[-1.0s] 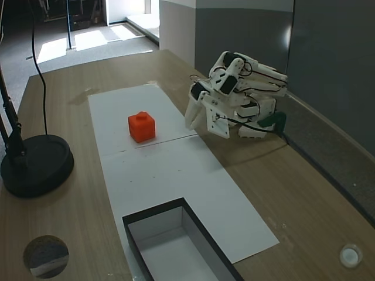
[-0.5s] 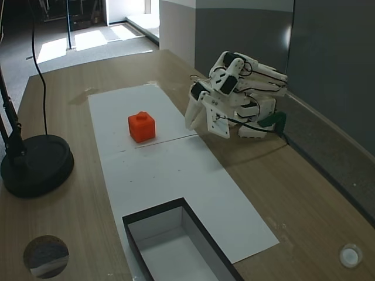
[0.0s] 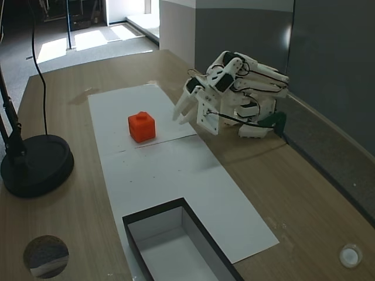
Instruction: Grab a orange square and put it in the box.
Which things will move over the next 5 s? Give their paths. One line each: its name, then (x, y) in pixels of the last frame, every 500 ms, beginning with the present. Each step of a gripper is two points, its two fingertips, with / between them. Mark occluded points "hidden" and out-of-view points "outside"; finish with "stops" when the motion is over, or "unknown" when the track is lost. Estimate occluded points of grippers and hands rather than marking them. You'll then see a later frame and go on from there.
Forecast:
orange cube: (142, 127) (142, 127) (142, 127) (141, 127) (138, 125) (141, 122) (154, 108) (167, 124) (180, 186) (184, 227) (183, 253)
white robot gripper: (173, 119)/(180, 124) (156, 107)/(174, 116) (138, 94)/(168, 108) (124, 121)/(150, 125) (122, 122)/(145, 125) (128, 119)/(146, 123) (140, 106)/(156, 106) (153, 125)/(167, 120) (167, 192)/(179, 182) (161, 196)/(171, 187) (143, 157)/(149, 155)

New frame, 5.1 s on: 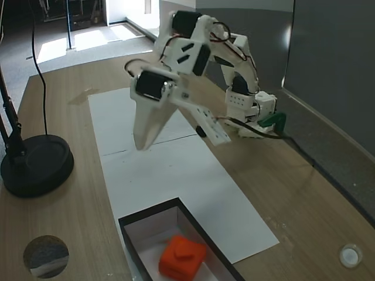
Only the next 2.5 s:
white robot gripper: (139, 149)/(145, 148) (165, 96)/(167, 97) (190, 43)/(190, 47) (192, 29)/(192, 33) (179, 44)/(179, 49) (166, 109)/(168, 112)

